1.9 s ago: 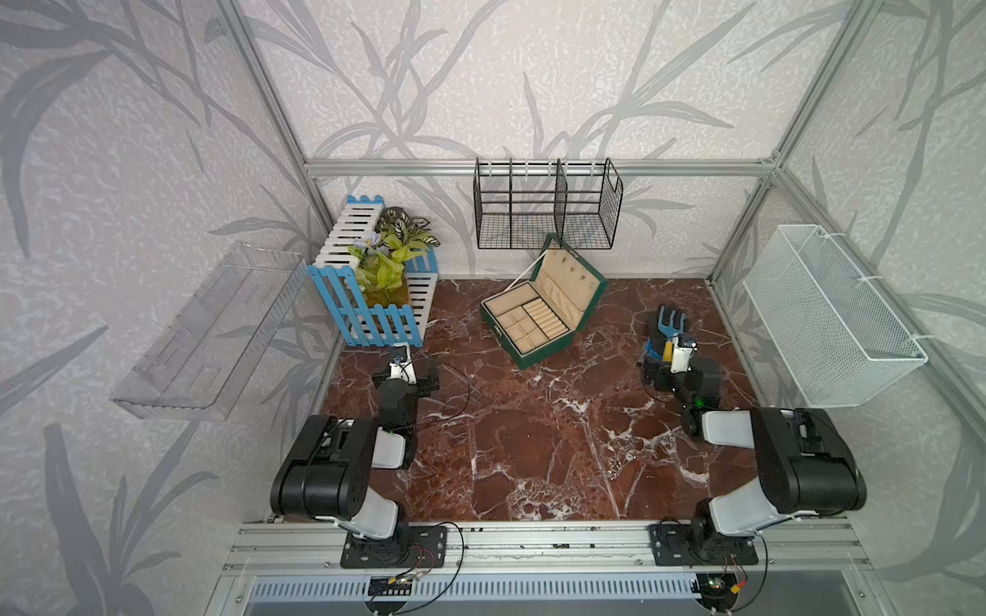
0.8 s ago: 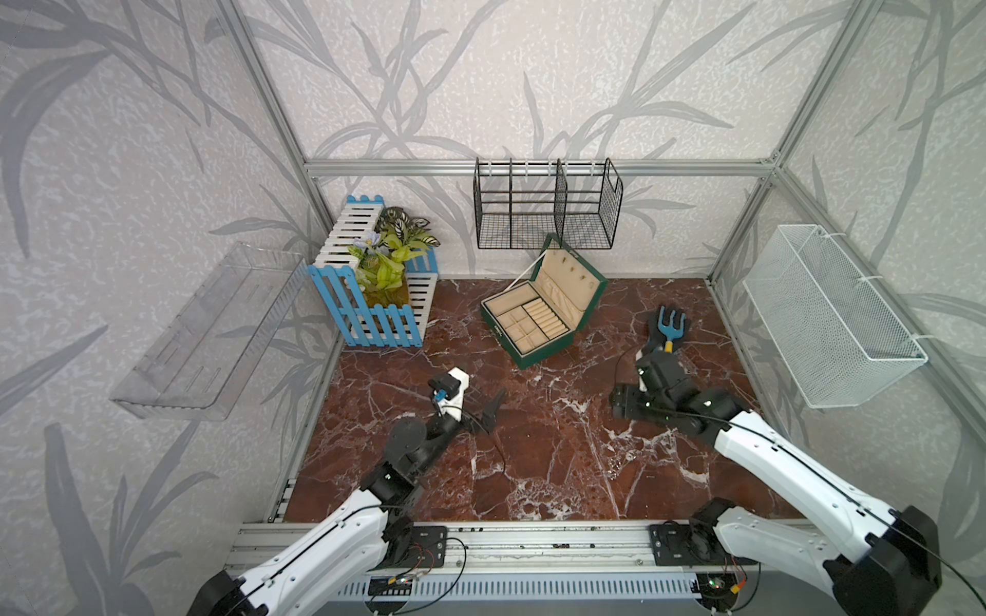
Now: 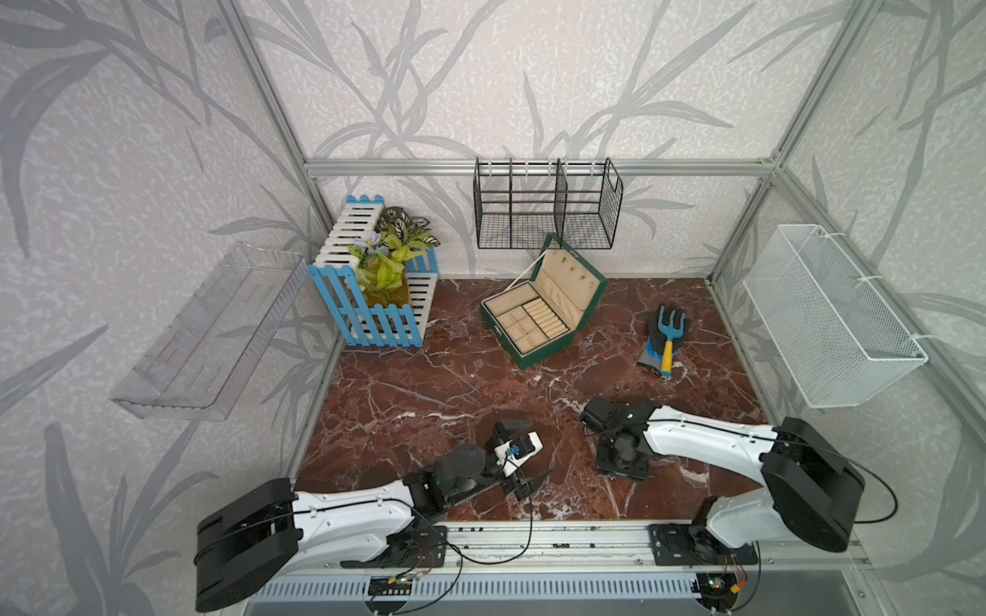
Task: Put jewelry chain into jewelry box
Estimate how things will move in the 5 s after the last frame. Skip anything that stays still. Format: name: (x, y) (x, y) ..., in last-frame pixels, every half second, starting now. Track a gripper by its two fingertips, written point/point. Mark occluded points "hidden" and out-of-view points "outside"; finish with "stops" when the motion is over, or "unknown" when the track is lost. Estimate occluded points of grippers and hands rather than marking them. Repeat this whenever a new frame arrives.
thin jewelry chain: hidden hidden hidden (606, 459) (606, 459) hidden (613, 464) (613, 457) (618, 454) (613, 451) (587, 441)
left gripper: (525, 423)/(550, 473) (527, 423)/(552, 473) (538, 428)/(565, 473) (579, 438)/(592, 470) (603, 445)/(609, 468) (613, 441)/(618, 462) (612, 442)/(619, 463) (604, 437)/(613, 458) (615, 431)/(622, 450) (610, 426)/(616, 442) (581, 421)/(585, 432)
right gripper: (601, 470)/(639, 477) (602, 470)/(639, 479) (604, 468)/(636, 476) (613, 462)/(634, 471) (618, 459)/(633, 468) (622, 454)/(632, 464) (622, 450)/(633, 461) (622, 440)/(632, 454) (628, 434)/(634, 451) (623, 433)/(628, 449) (597, 442)/(603, 455)

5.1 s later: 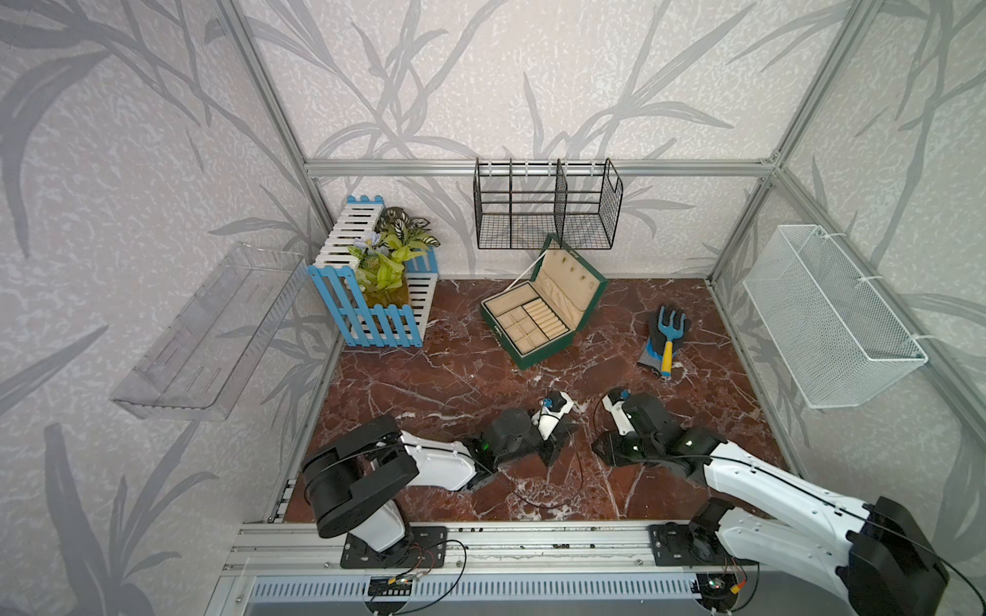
thin jewelry chain: (582, 439) (582, 433) (582, 434) (580, 434) (576, 436) (577, 437) (579, 433) (566, 435) (567, 424) (566, 417) (567, 415)
left gripper: (575, 420)/(579, 430) (582, 414)/(584, 422) (590, 413)/(592, 419) (592, 410)/(593, 416) (592, 409)/(594, 415) (590, 410)/(592, 415) (568, 406)/(570, 410) (532, 434)/(535, 442) (547, 428)/(554, 439) (561, 407)/(572, 433) (564, 405)/(577, 435)
right gripper: (592, 444)/(598, 456) (581, 442)/(589, 453) (581, 431)/(584, 440) (577, 425)/(579, 431) (575, 429)/(577, 434) (577, 429)/(578, 433) (580, 423)/(582, 427) (566, 426)/(568, 431) (565, 411)/(567, 415) stops

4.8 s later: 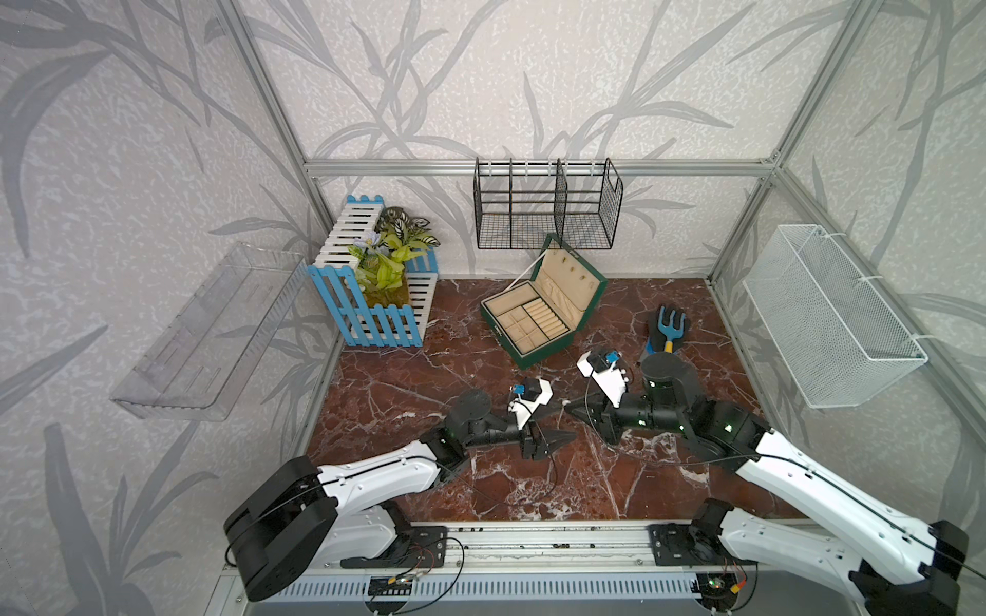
left gripper: (564, 403)/(576, 434) (565, 407)/(579, 437) (567, 411)/(577, 436) (569, 415)/(575, 434) (571, 417)/(574, 432) (575, 420)/(575, 428) (570, 417)/(571, 435) (569, 417)/(570, 440) (575, 424)/(576, 438) (578, 417)/(578, 424) (574, 401)/(574, 407)
right gripper: (564, 405)/(565, 410) (568, 400)/(569, 405) (568, 406)/(570, 411) (567, 416)/(569, 421) (567, 424)/(569, 429) (570, 430)/(572, 434) (570, 427)/(572, 431) (570, 426)/(572, 431) (571, 423)/(575, 435) (576, 416)/(575, 437) (573, 412)/(564, 430)

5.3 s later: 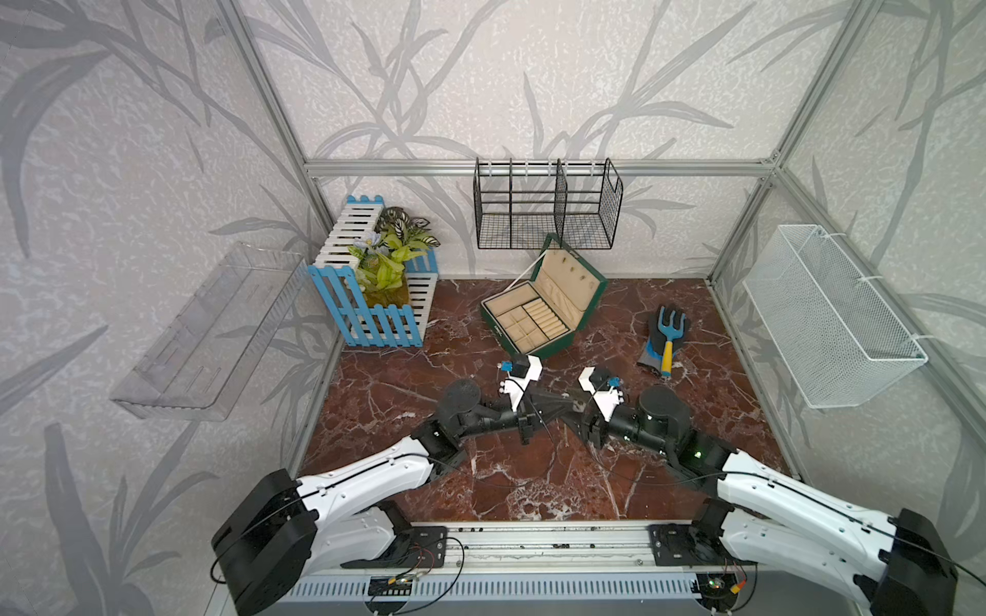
green jewelry box: (544, 305) (544, 305) (544, 305) (544, 305) (544, 305) (544, 305) (545, 300) (529, 331) (547, 404) stops
thin jewelry chain: (564, 416) (564, 403) (565, 403) (572, 410) (581, 420) (587, 428) (589, 428) (598, 420) hidden hidden hidden
left gripper: (573, 400)/(573, 407) (564, 396)/(564, 402) (557, 399)/(557, 405) (534, 366)/(532, 375) (502, 314)/(498, 328) (502, 299)/(496, 310) (502, 300)/(495, 310) (490, 349)/(480, 355) (506, 419)/(496, 431) (524, 393)/(515, 418) (554, 378)/(551, 391)
right gripper: (564, 408)/(561, 419) (567, 393)/(565, 399) (570, 392)/(569, 398) (576, 399)/(575, 405) (582, 410)/(582, 416) (587, 416)/(589, 422) (589, 414)/(590, 420) (598, 405)/(600, 411) (604, 392)/(606, 398) stops

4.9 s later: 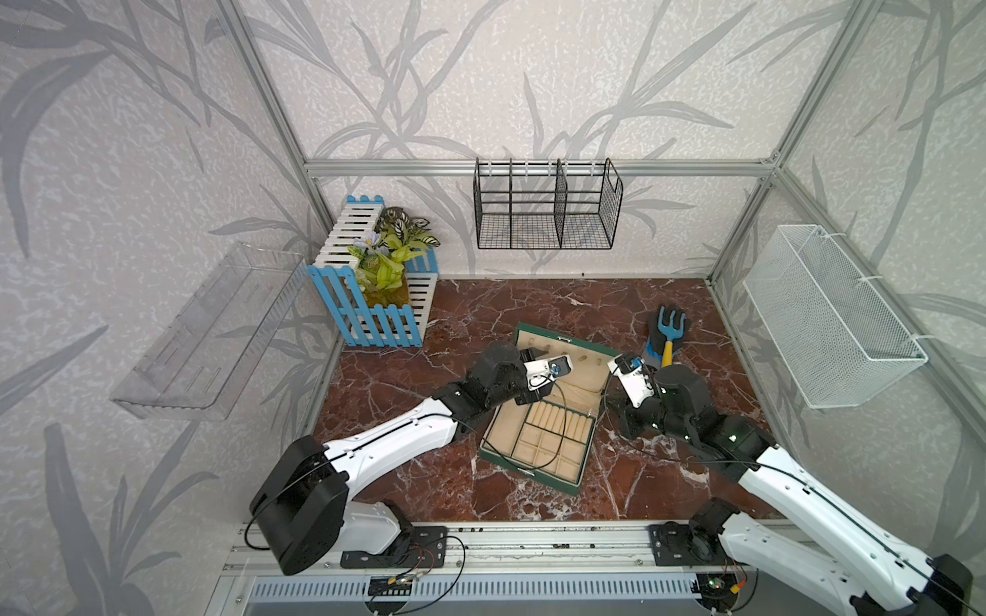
thin jewelry chain: hidden hidden (606, 413) (606, 413) (606, 413) hidden (576, 380) (560, 371) (558, 368) hidden hidden
left gripper: (550, 380)/(547, 394) (564, 370)/(561, 384) (569, 369)/(566, 383) (568, 371)/(565, 387) (565, 360)/(560, 390) (548, 357)/(551, 382) (523, 364)/(539, 371) (513, 365)/(530, 372) stops
right gripper: (606, 399)/(607, 405) (607, 400)/(608, 406) (609, 401)/(610, 408) (610, 402)/(612, 408) (610, 401)/(611, 407) (602, 394)/(604, 400) (578, 370)/(579, 375) (559, 356)/(560, 360) (556, 354)/(558, 359) (558, 358)/(560, 362) (560, 363)/(562, 368)

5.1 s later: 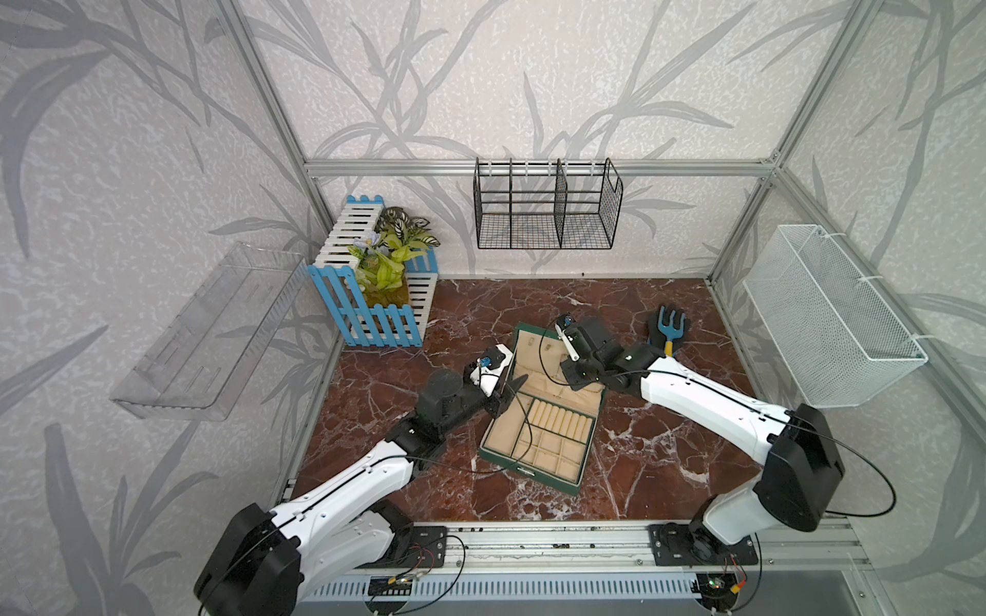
left gripper: (512, 367)/(528, 374) (515, 368)/(532, 377) (517, 371)/(534, 381) (518, 375)/(535, 384) (527, 383)/(542, 388) (527, 383)/(542, 387) (527, 383)/(542, 387) (526, 384)/(542, 387) (523, 386)/(538, 392) (524, 386)/(532, 399) (530, 385)/(532, 399)

